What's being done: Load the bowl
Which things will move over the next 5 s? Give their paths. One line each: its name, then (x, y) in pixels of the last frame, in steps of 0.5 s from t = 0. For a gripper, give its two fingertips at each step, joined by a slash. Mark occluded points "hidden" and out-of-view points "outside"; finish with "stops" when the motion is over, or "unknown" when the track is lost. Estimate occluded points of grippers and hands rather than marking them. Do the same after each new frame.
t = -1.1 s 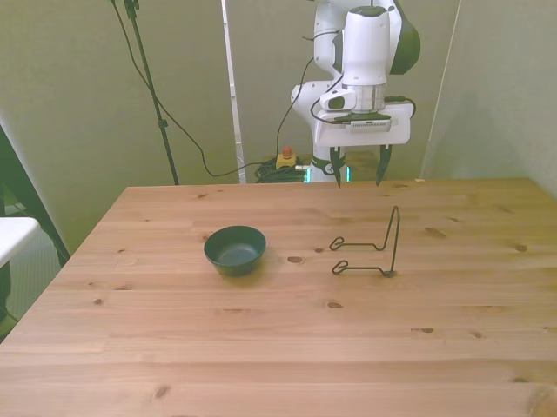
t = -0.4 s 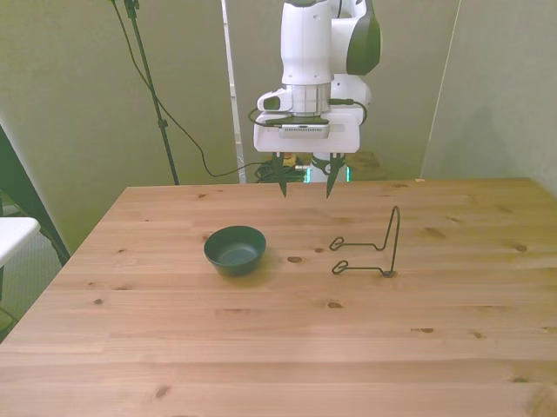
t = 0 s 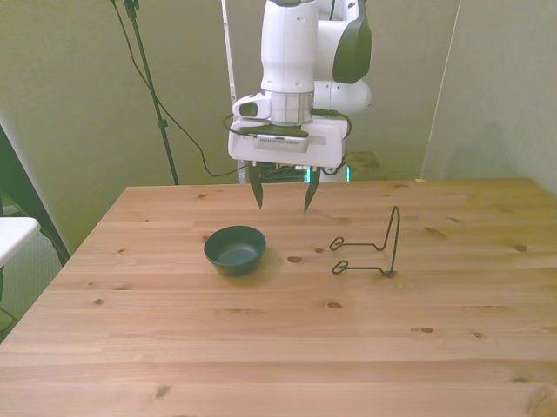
dark green bowl: (235, 250) (235, 250) (235, 250) (235, 250) (235, 250) (236, 250) (240, 251) (247, 250) (263, 242) (299, 227) (335, 212)
gripper: (269, 200)/(309, 204) (247, 227)/(287, 234) (248, 246)/(286, 255) (252, 252)/(289, 263) (251, 252)/(287, 264) (256, 254)/(286, 263) (264, 255)/(279, 260) (275, 254)/(276, 254) (296, 240)/(296, 240) (343, 198)/(343, 198) (354, 188)/(354, 188)

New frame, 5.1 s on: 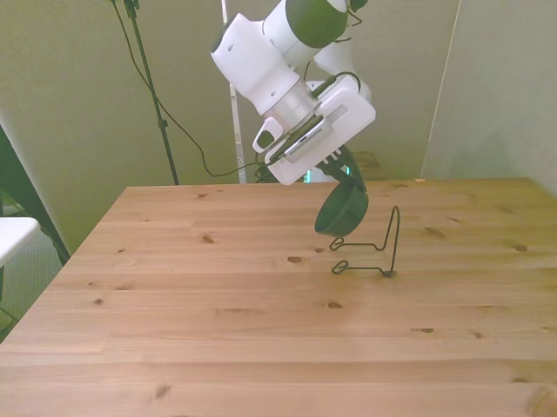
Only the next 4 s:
dark green bowl: (342, 209) (357, 217) (362, 222) (362, 227) (367, 231) (368, 232) (368, 233) (369, 235) (372, 237)
gripper: (359, 188)/(359, 188) (374, 194)/(374, 194) (383, 201)/(383, 201) (377, 206)/(377, 206) (383, 209)/(383, 209) (383, 216)/(383, 216) (384, 218)/(384, 218) (382, 207)/(385, 205) (350, 172)/(372, 165)

